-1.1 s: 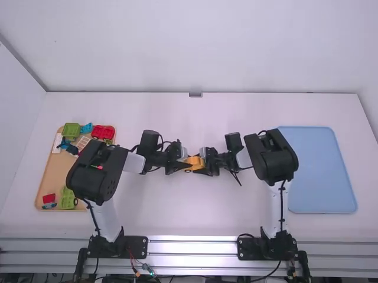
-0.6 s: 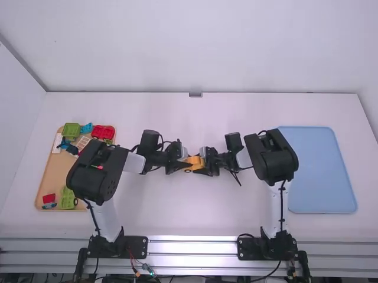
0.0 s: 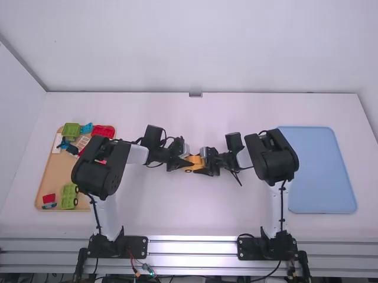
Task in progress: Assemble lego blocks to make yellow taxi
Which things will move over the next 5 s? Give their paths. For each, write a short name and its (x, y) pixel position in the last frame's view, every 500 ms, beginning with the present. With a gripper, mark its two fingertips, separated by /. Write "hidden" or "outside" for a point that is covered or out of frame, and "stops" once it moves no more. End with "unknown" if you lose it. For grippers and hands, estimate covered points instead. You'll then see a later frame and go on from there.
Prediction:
yellow lego taxi: (195, 164) (196, 164) (196, 164) (195, 164) (199, 158) (235, 141) (281, 129) hidden hidden hidden (304, 170)
robot's left gripper: (193, 158)/(194, 164) (193, 159)/(194, 166) (194, 158)/(195, 165) (192, 156)/(194, 165) (163, 130)/(173, 149) (141, 129)/(157, 137) (140, 130)/(156, 137) (134, 133)/(152, 135) (139, 123)/(161, 129) (125, 119)/(150, 126) (114, 141)/(133, 142)
robot's right gripper: (194, 170)/(194, 158) (194, 170)/(194, 158) (194, 170)/(194, 158) (194, 169)/(194, 158) (194, 169)/(195, 157) (233, 141)/(240, 130) (298, 146)/(313, 146) (294, 165)/(314, 170) (289, 155)/(315, 159) (270, 139)/(299, 136) (265, 146)/(285, 146)

